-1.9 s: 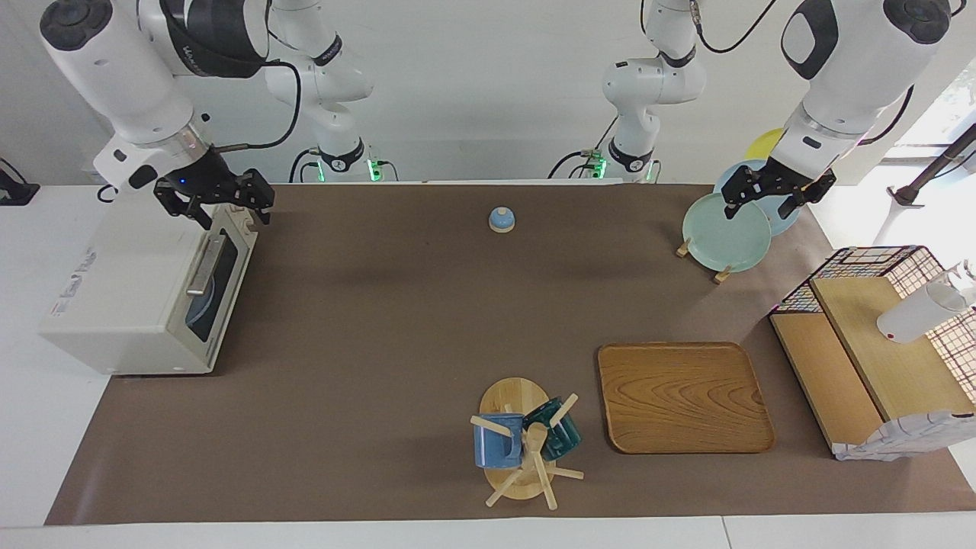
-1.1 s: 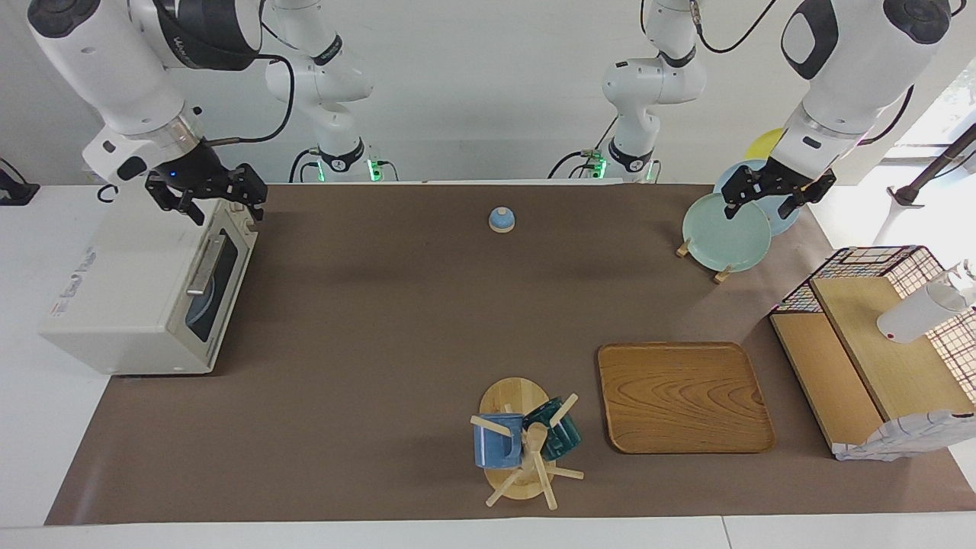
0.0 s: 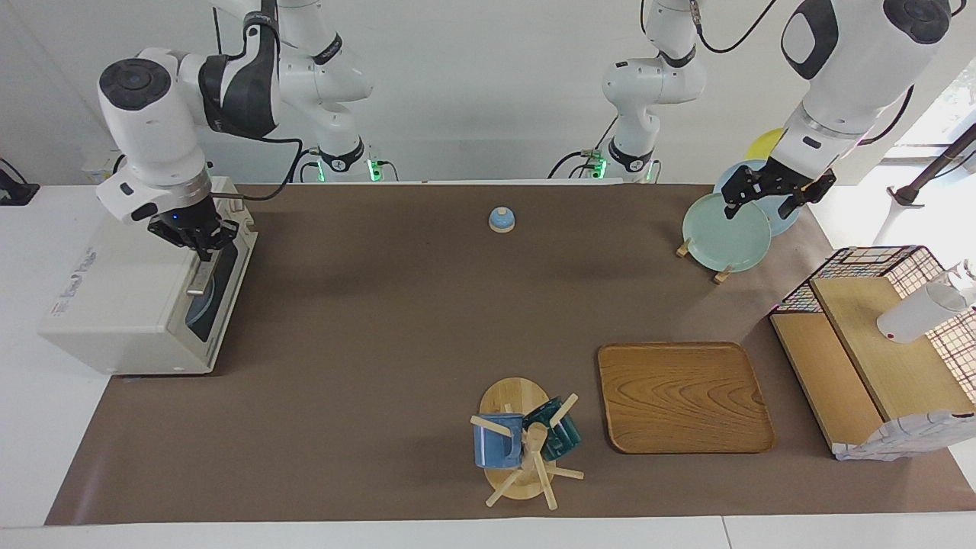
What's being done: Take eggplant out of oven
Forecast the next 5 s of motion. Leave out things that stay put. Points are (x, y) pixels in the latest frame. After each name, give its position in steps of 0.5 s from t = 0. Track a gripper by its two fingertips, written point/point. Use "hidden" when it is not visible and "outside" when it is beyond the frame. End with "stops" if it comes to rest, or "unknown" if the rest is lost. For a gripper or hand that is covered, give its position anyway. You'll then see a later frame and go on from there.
oven door with glass window: (218, 288) (218, 288) (218, 288) (218, 288) (218, 288) (223, 290) (250, 300) (267, 308) stops
light blue plate: (195, 294) (195, 294) (195, 294) (195, 294) (195, 294) (195, 294) (200, 296) (215, 299) stops
dark purple eggplant: hidden hidden hidden hidden hidden hidden (193, 297) (217, 294) stops
robot's right gripper: (203, 261)/(204, 261) (222, 272)/(223, 272) (253, 275)/(253, 275) (223, 261)/(223, 261) (204, 259)/(205, 260) (217, 263)/(217, 263) (307, 313)/(307, 313) (310, 320)/(310, 320) (331, 306)/(341, 306) (285, 286)/(313, 286) (253, 292)/(280, 289)

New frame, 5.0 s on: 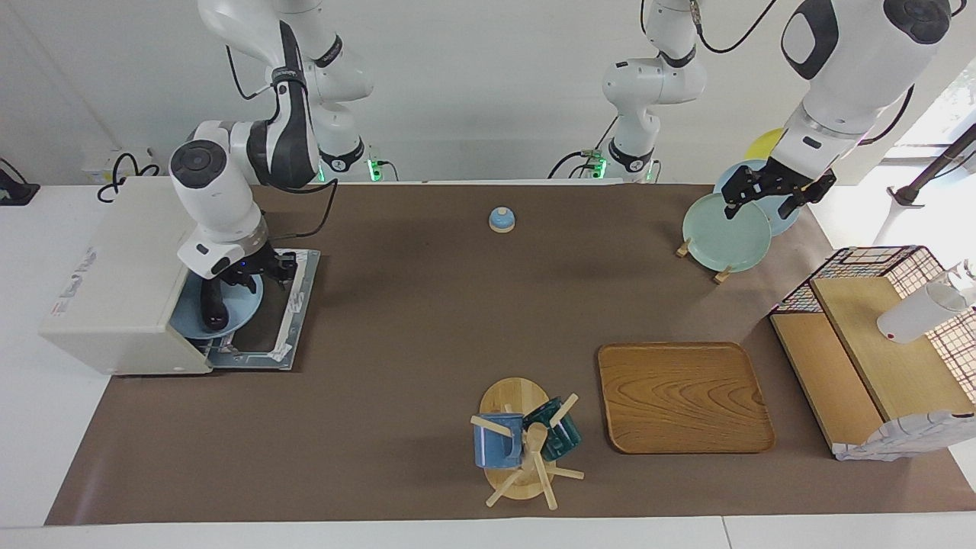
light blue plate: (215, 299) (219, 301) (248, 303) (333, 288) (424, 273) (495, 284) (512, 292) stops
dark purple eggplant: (217, 294) (226, 297) (243, 301) (315, 288) (404, 270) (477, 283) (507, 291) (517, 293) stops
robot's left gripper: (732, 215)/(782, 214) (732, 215)/(782, 214) (732, 215)/(782, 214) (732, 215)/(782, 214) (732, 215)/(782, 214) (732, 215)/(782, 214) (732, 215)/(782, 214) (731, 215)/(781, 214) (646, 234)/(693, 234) (541, 270)/(584, 272) (501, 288)/(540, 292)
robot's right gripper: (254, 290)/(281, 288) (262, 296)/(278, 294) (275, 293)/(276, 293) (372, 273)/(373, 273) (493, 262)/(494, 262) (547, 280)/(548, 280) (553, 278)/(564, 278) (471, 271)/(478, 272) (358, 300)/(358, 301) (324, 311)/(324, 311) (315, 313)/(316, 313)

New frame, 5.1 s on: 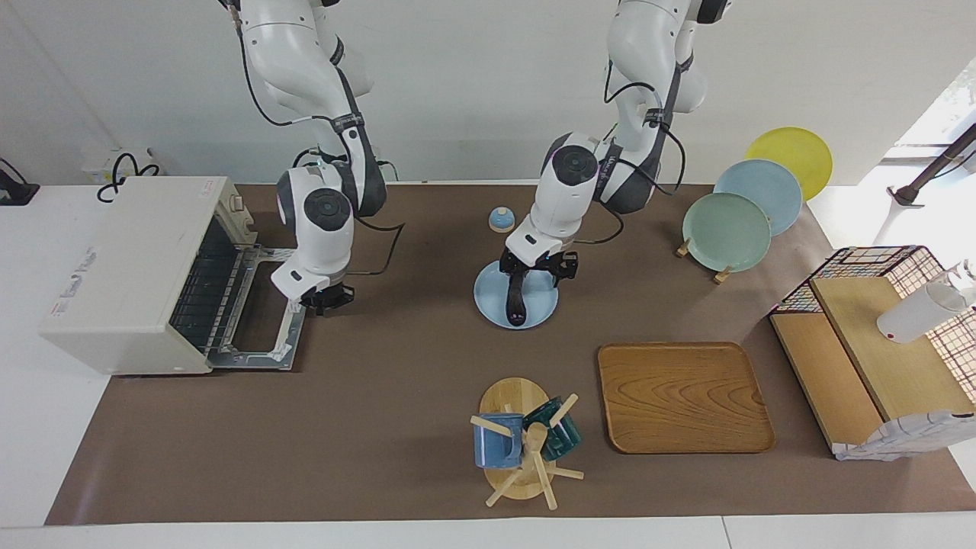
oven door with glass window: (267, 308) (267, 308) (264, 305) (234, 293) (218, 288) stops
dark purple eggplant: (517, 293) (517, 293) (517, 293) (534, 302) (646, 341) (684, 389) stops
robot's left gripper: (496, 290)/(535, 294) (492, 291)/(530, 295) (504, 295)/(515, 296) (551, 305)/(564, 305) (628, 334)/(641, 334) (667, 382)/(680, 382) (673, 392)/(685, 391) (666, 391)/(698, 390) (682, 369)/(726, 368) (725, 292)/(772, 289) (738, 212)/(788, 210)
robot's right gripper: (314, 313)/(314, 313) (309, 313)/(310, 313) (295, 305)/(295, 305) (239, 280)/(240, 280) (214, 270)/(215, 270) (221, 233)/(239, 231) (213, 222)/(256, 218) (218, 213)/(274, 206) (208, 214)/(265, 208) (206, 210)/(263, 205) (202, 208)/(260, 202)

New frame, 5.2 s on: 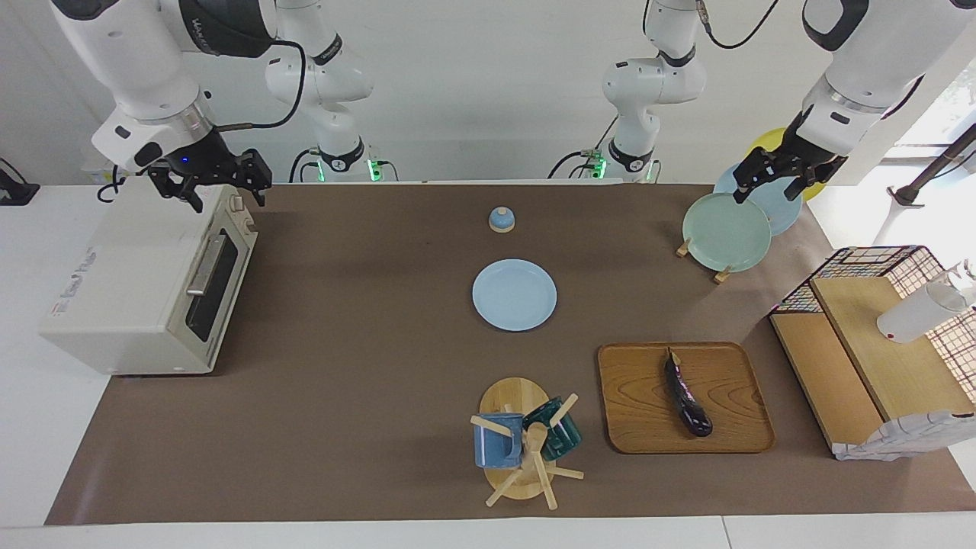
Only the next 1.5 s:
robot's left gripper: (741, 200)/(789, 196) (722, 198)/(769, 196) (713, 201)/(760, 199) (711, 201)/(759, 199)

